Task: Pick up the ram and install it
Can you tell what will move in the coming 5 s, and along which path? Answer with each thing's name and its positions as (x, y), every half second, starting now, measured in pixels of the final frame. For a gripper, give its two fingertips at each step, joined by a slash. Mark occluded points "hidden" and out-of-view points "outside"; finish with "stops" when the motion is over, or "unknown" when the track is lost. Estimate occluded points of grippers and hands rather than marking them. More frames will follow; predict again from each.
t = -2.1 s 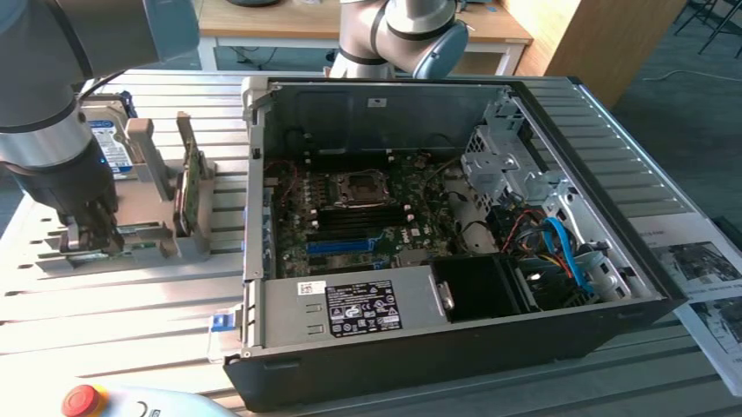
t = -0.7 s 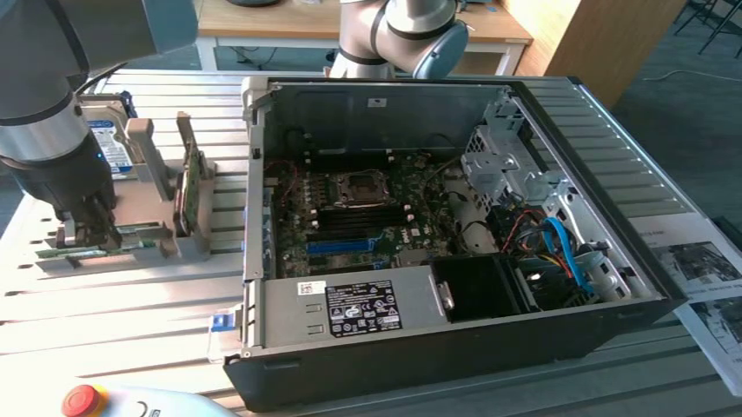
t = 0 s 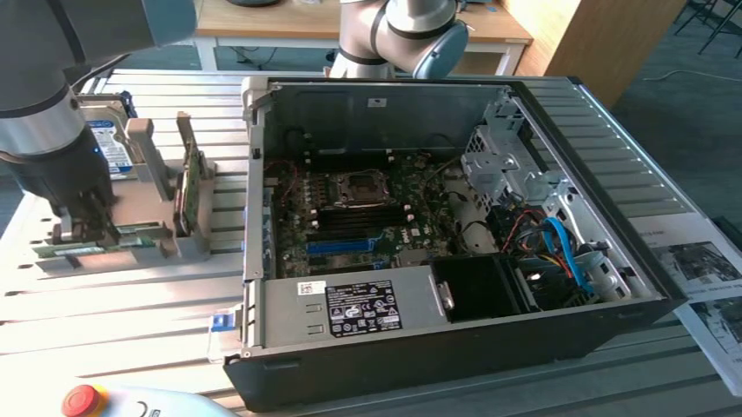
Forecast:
green RAM stick: (93, 247) (91, 244) (89, 241) (86, 237) (83, 233) (79, 229) (75, 225) (69, 218) (62, 211) (53, 202) (40, 183)
gripper: (110, 242)/(110, 243) (109, 239)/(109, 240) (106, 236)/(106, 237) (104, 232)/(103, 233) (100, 227)/(100, 228) (97, 223)/(97, 224) (94, 219)/(94, 220) (90, 213)/(89, 214) (84, 205)/(83, 206) (77, 196)/(76, 197) (69, 186)/(68, 187)

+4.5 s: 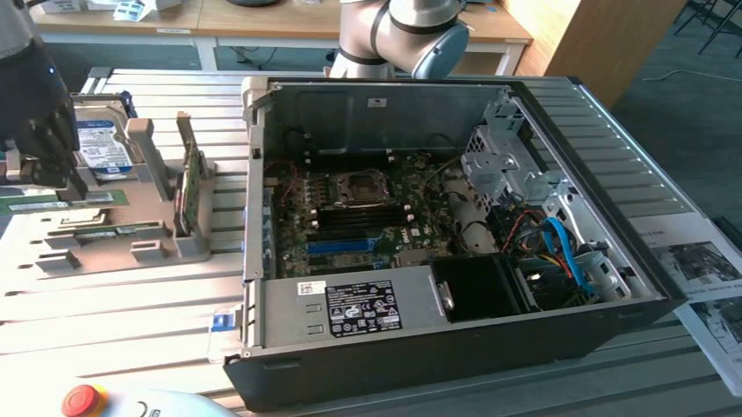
green RAM stick: (53, 202) (40, 183) (26, 165) (14, 147) (3, 132) (3, 131) (4, 131) (6, 131) (16, 131) (27, 131) (38, 131)
gripper: (77, 196)/(76, 197) (69, 186)/(68, 187) (44, 153)/(44, 154) (33, 139)/(33, 140) (25, 127)/(24, 128) (24, 126)/(24, 128) (25, 126)/(24, 127) (31, 126)/(31, 127) (40, 126)/(40, 127) (52, 126)/(52, 127) (65, 126)/(64, 127)

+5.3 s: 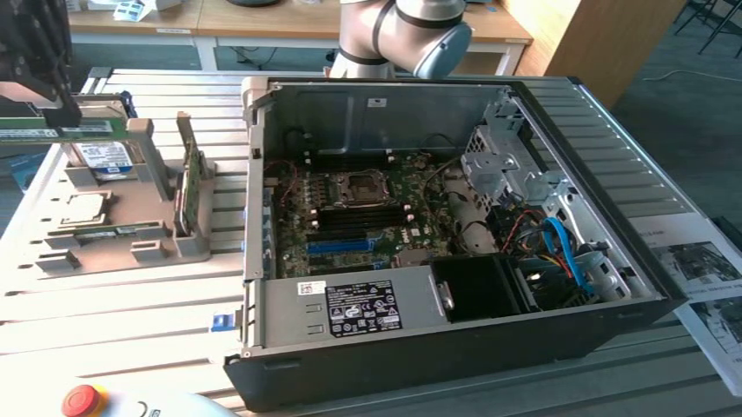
green RAM stick: (45, 131) (58, 131) (72, 131) (86, 131) (102, 131) (120, 131) (138, 131) (155, 131) (171, 131) (188, 131) (204, 131)
gripper: (72, 126)/(71, 127) (85, 126)/(84, 127) (99, 126)/(98, 127) (114, 126)/(113, 127) (129, 126)/(129, 127) (145, 126)/(144, 127) (161, 126)/(161, 127) (178, 126)/(178, 127) (194, 126)/(194, 127) (211, 126)/(211, 127) (228, 126)/(228, 127)

